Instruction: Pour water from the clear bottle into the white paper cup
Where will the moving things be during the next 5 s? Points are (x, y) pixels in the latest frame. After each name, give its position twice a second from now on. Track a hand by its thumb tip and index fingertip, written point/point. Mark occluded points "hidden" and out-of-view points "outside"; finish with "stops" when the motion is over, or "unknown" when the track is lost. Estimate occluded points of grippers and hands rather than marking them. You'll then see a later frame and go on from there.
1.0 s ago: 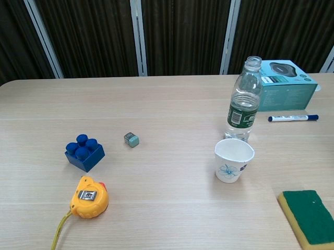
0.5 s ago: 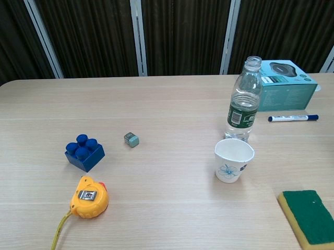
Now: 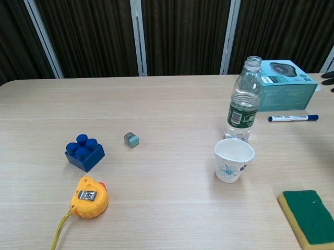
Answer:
clear plastic water bottle: (244, 102) (244, 102) (244, 102) (244, 102) (242, 100) (255, 86) (301, 84) (306, 100) (295, 115) (288, 117) (287, 117)
five-fingered robot hand: (333, 114)/(321, 76) (273, 123)/(264, 86) (245, 118)/(244, 83) (230, 115)/(233, 84) (225, 107)/(228, 86) (236, 91)/(237, 76) (279, 96)/(276, 74) (288, 118)/(279, 86) (283, 133)/(271, 98) (278, 135)/(264, 102) (280, 134)/(264, 102)

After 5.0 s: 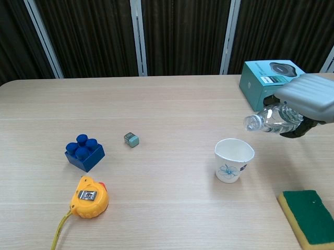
clear plastic water bottle: (287, 117) (288, 114) (289, 113) (289, 112) (287, 101) (272, 89) (264, 93) (266, 98) (271, 104) (273, 108) (273, 108)
five-fingered robot hand: (280, 134)/(264, 102) (281, 131)/(265, 99) (283, 131)/(266, 98) (281, 130)/(267, 96) (267, 116)/(264, 82) (251, 96)/(254, 79) (244, 95)/(249, 80) (247, 100)/(251, 81) (252, 105)/(260, 75) (258, 117)/(264, 80) (300, 133)/(292, 84)

